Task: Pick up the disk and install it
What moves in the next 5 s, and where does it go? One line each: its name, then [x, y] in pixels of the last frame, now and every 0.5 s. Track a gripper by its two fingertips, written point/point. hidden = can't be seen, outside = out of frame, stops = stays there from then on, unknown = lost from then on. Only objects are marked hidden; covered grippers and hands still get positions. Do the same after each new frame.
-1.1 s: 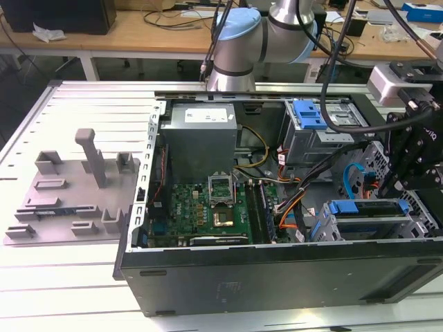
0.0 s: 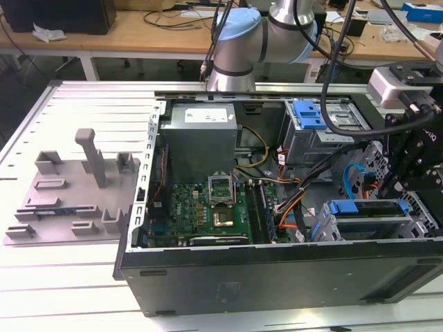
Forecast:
gripper: [389, 190]/[391, 194] [389, 192]/[391, 195] [388, 193]/[391, 196] [388, 194]/[391, 198] [388, 195]/[390, 198] [387, 194]/[389, 198] [387, 195]/[389, 199] [386, 196]/[388, 200] stops

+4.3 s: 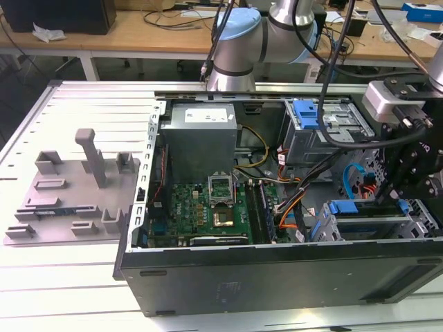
gripper: [385, 197]/[387, 201] [384, 198]/[386, 202] [383, 193]/[390, 204] [389, 183]/[396, 194] [390, 179]/[397, 191] [390, 179]/[397, 191] [390, 179]/[397, 191] [389, 177]/[396, 187] [385, 172]/[393, 183] [378, 170]/[385, 180] [372, 169]/[379, 178]

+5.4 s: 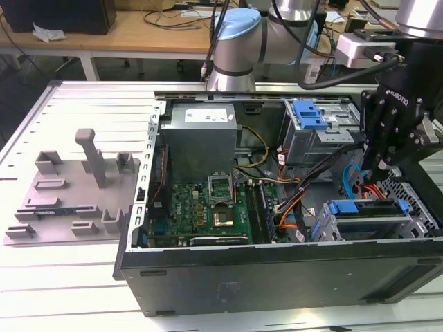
gripper: [369, 169]/[377, 179] [369, 170]/[377, 179] [367, 170]/[375, 179] [367, 168]/[374, 178] [367, 169]/[375, 178] [367, 170]/[374, 179] [367, 170]/[374, 180] [367, 172]/[374, 181] [367, 173]/[374, 183] [369, 179]/[371, 181] [370, 179]/[372, 182]

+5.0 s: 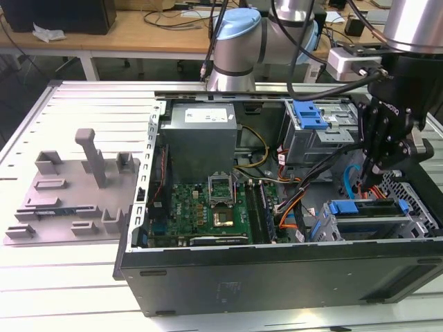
gripper: [370, 179]/[372, 182] [372, 182]/[374, 185] [374, 185]/[376, 188] [373, 184]/[375, 187] [374, 187]/[376, 190] [372, 189]/[374, 193] [371, 189]/[373, 192] [372, 190]/[374, 194] [374, 191]/[375, 194] stops

